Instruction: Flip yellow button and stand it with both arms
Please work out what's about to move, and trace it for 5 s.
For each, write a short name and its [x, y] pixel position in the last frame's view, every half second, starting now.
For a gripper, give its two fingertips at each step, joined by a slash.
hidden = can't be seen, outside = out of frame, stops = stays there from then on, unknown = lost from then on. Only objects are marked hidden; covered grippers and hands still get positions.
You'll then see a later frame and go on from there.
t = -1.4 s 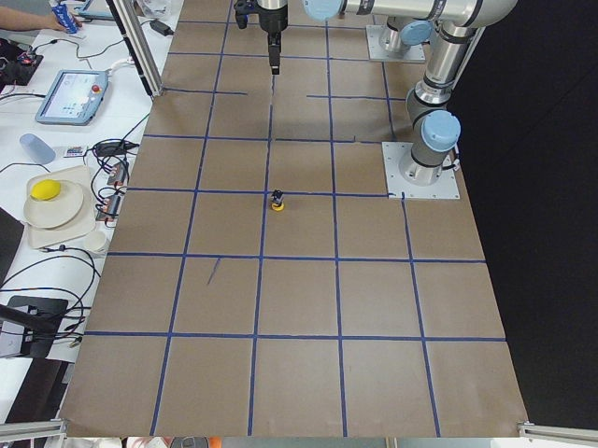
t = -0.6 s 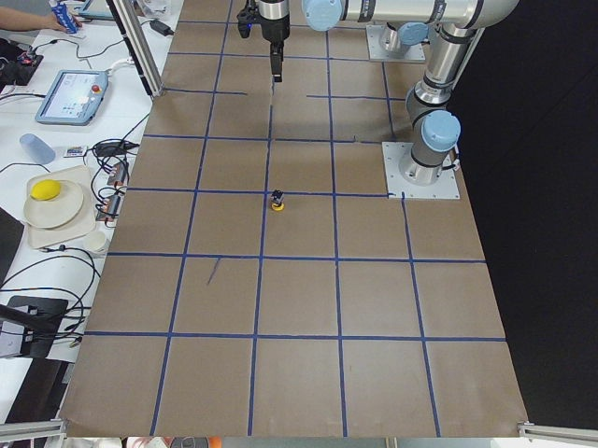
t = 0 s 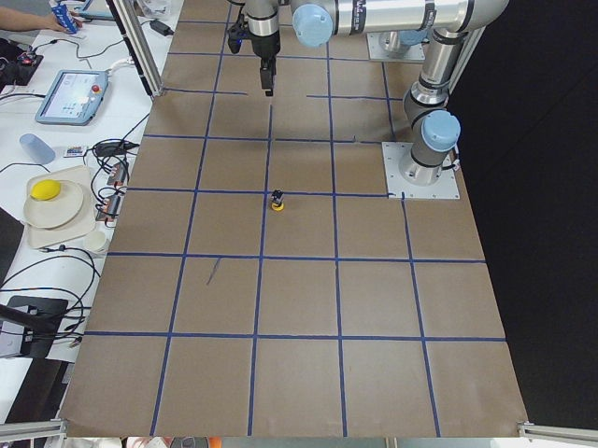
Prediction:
yellow button with black body: [278, 200] [278, 200] [278, 200] [278, 200] [278, 200] [278, 200] [277, 189] [276, 159] [274, 130] hidden hidden
robot's left gripper: [270, 95]/[272, 75] [260, 136]/[267, 114] [259, 166]/[272, 146] [266, 196]/[280, 177] [269, 203]/[281, 184] [272, 208]/[282, 188] [276, 206]/[281, 193] [273, 194]/[278, 184] [273, 145]/[276, 134] [277, 66]/[277, 53] [278, 14]/[277, 0]

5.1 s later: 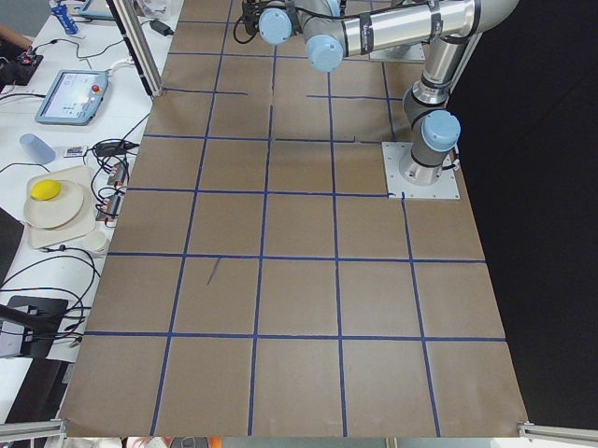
robot's left gripper: [278, 10]/outside outside outside outside outside outside outside outside outside outside outside

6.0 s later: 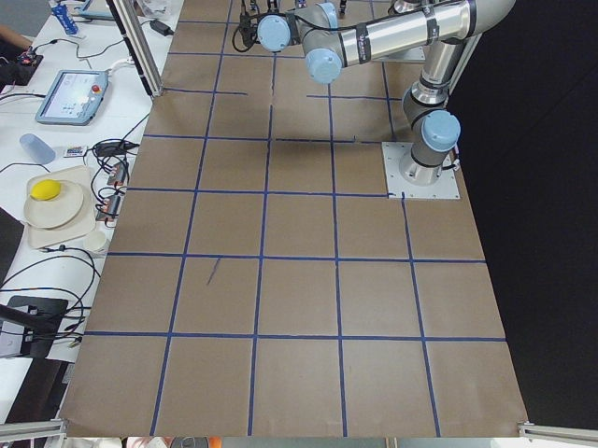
robot's left gripper: [275, 39]/[272, 8] [279, 62]/[276, 33] [279, 83]/[277, 56] [278, 99]/[278, 75] [277, 98]/[280, 78] [275, 97]/[277, 78] [275, 85]/[278, 66] [283, 72]/[287, 54] [283, 70]/[286, 51] [297, 61]/[299, 41] [301, 73]/[301, 53]
robot's right gripper: outside [301, 4]/[300, 3] [299, 8]/[293, 6] [301, 6]/[293, 5] outside outside outside outside outside outside outside

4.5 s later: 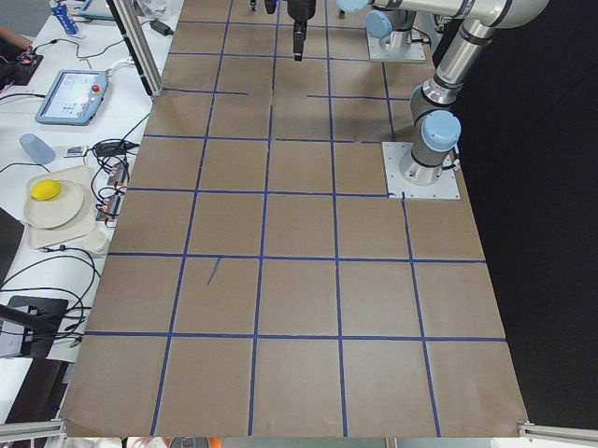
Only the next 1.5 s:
robot's left gripper: [297, 61]/[299, 41] [301, 73]/[301, 53] [281, 66]/[282, 46] [291, 63]/[292, 44]

